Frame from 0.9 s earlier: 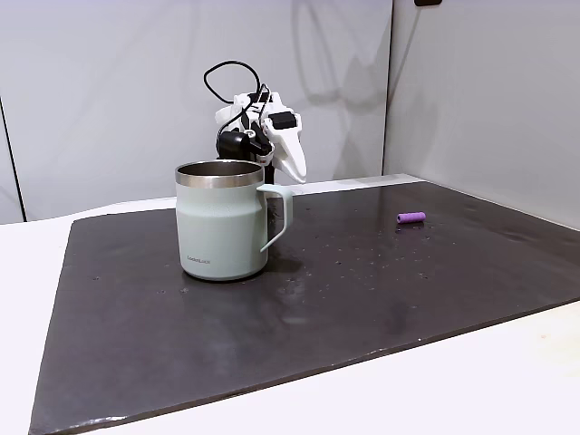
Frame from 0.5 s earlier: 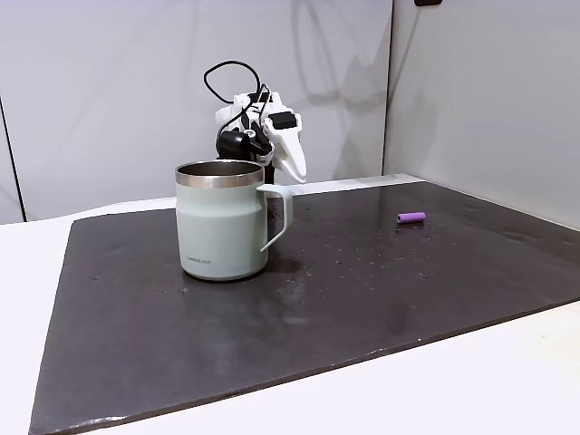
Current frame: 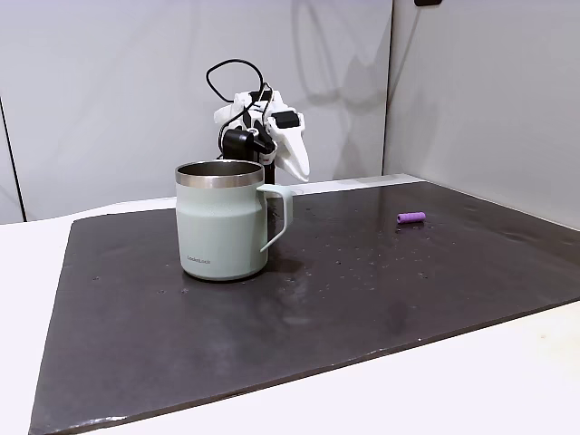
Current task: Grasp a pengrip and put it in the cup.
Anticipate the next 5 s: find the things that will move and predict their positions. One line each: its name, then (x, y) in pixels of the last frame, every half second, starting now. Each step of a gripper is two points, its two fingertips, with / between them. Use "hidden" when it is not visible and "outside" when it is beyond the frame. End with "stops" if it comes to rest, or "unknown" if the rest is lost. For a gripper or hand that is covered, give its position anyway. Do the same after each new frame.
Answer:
purple pen grip: (411, 217) (411, 217) (411, 217) (411, 217) (411, 217) (411, 217) (408, 190) (404, 155) (400, 120) (317, 99) (241, 101)
white robot gripper: (307, 176)/(306, 181) (346, 156)/(340, 163) (386, 137)/(373, 144) (405, 149)/(390, 154) (412, 183)/(395, 183) (418, 217)/(401, 213) (414, 195)/(400, 191) (407, 160)/(398, 156) (399, 124)/(396, 121) (312, 103)/(312, 101) (233, 105)/(236, 104)

